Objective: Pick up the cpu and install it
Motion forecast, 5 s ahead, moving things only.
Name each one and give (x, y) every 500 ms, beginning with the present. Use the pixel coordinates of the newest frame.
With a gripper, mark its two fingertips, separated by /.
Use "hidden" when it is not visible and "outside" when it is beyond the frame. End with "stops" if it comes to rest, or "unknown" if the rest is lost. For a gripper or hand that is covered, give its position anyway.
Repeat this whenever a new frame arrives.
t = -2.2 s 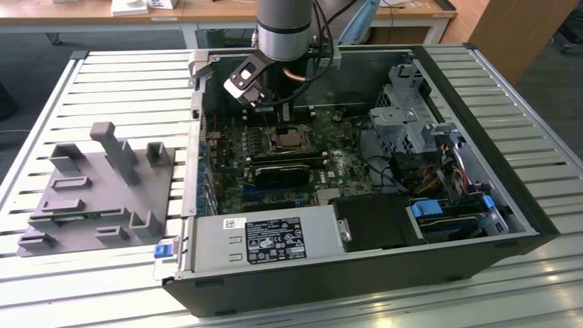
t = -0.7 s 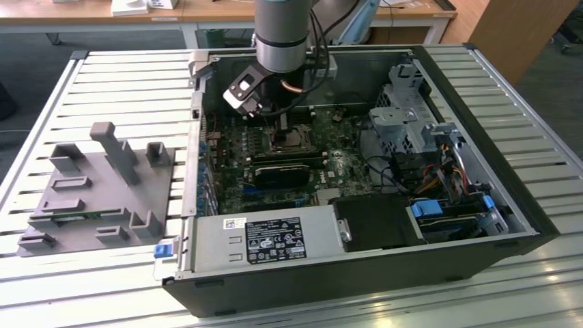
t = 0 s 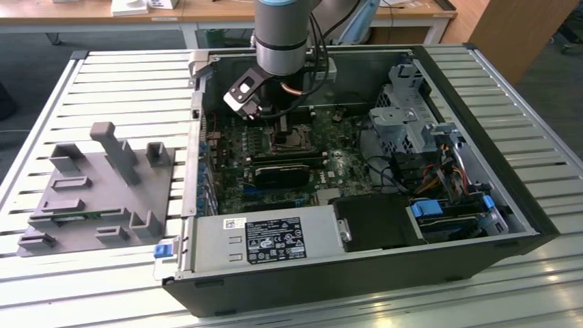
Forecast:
gripper: (281, 150)/(281, 150) (284, 150)/(284, 150) (284, 148)/(284, 148) (285, 145)/(285, 145) (289, 145)/(289, 145) stops

